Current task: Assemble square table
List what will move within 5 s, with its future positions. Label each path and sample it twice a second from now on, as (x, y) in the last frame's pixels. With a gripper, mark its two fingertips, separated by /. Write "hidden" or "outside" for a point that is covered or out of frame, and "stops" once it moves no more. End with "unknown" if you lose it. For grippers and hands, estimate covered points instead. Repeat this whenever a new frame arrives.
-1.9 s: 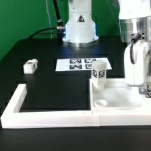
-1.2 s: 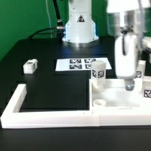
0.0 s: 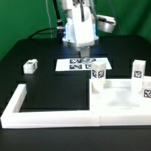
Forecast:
white table leg: (31, 66) (31, 66) (31, 66) (31, 66) (31, 66) (31, 66) (31, 66) (30, 66) (30, 66) (30, 66) (32, 60)
gripper: (83, 58)/(86, 63) (72, 58)/(84, 61) (45, 65)/(63, 67) (42, 66)/(63, 66) (22, 65)/(42, 64) (17, 63)/(37, 62) (19, 64)/(37, 64) (21, 63)/(38, 64) (26, 63)/(34, 64) (26, 63)/(33, 64) (33, 56)/(41, 55)

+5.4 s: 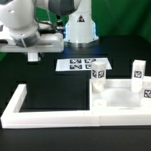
white table leg: (34, 55) (55, 40) (55, 43) (80, 47) (84, 56) (102, 65) (109, 72) (99, 77) (100, 83) (101, 87) (100, 90)
gripper: (30, 55)/(39, 54) (50, 41)/(60, 40) (51, 45)/(61, 45) (86, 55)/(98, 54) (79, 54)/(91, 54) (110, 74)/(124, 73) (108, 72)/(121, 71) (88, 79)/(100, 79) (94, 84)/(106, 84) (94, 88)/(106, 88) (92, 90)/(104, 90)

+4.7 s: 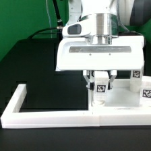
gripper: (94, 89)/(106, 89) (88, 90)/(107, 90) (84, 90)/(111, 90) (89, 79)/(117, 77) (85, 90)/(113, 88) (93, 90)/(104, 90) (95, 89)/(104, 92) (99, 89)/(102, 94) (95, 87)/(109, 96) (90, 87)/(115, 93) (89, 83)/(116, 85)

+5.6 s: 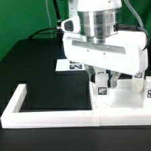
white table leg: (102, 90) (101, 91) (102, 90) (101, 91) (101, 91) (101, 91) (101, 91) (102, 88) (104, 86) (105, 89) (101, 91)
gripper: (96, 82)/(110, 86) (100, 82)/(103, 89) (104, 82)/(102, 90) (100, 80)/(111, 90) (92, 81)/(114, 87) (89, 84)/(118, 86) (90, 88)/(117, 87) (97, 87)/(109, 88) (104, 84)/(112, 88) (111, 85)/(114, 91) (111, 83)/(115, 94)

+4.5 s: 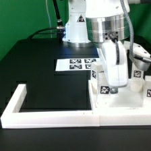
white table leg: (105, 89) (101, 91) (101, 92) (102, 92) (103, 92) (103, 92) (103, 92) stops
gripper: (111, 85)/(114, 91) (111, 83)/(115, 94) (102, 83)/(120, 93) (92, 85)/(119, 89) (100, 86)/(111, 89) (101, 86)/(108, 91) (104, 86)/(106, 93) (96, 85)/(114, 93) (99, 88)/(127, 91) (101, 89)/(116, 92) (101, 89)/(109, 93)

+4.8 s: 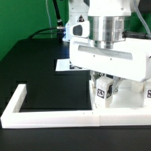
white table leg: (104, 93) (102, 93) (103, 94) (103, 94) (103, 94) (102, 94) (100, 94) (101, 94) (101, 94) (101, 94) (99, 94)
gripper: (101, 89)/(111, 92) (102, 89)/(104, 93) (103, 88)/(106, 94) (96, 90)/(115, 94) (96, 91)/(124, 91) (98, 91)/(109, 92) (100, 90)/(103, 94) (99, 90)/(107, 94) (94, 89)/(114, 93) (87, 91)/(115, 88) (95, 90)/(106, 90)

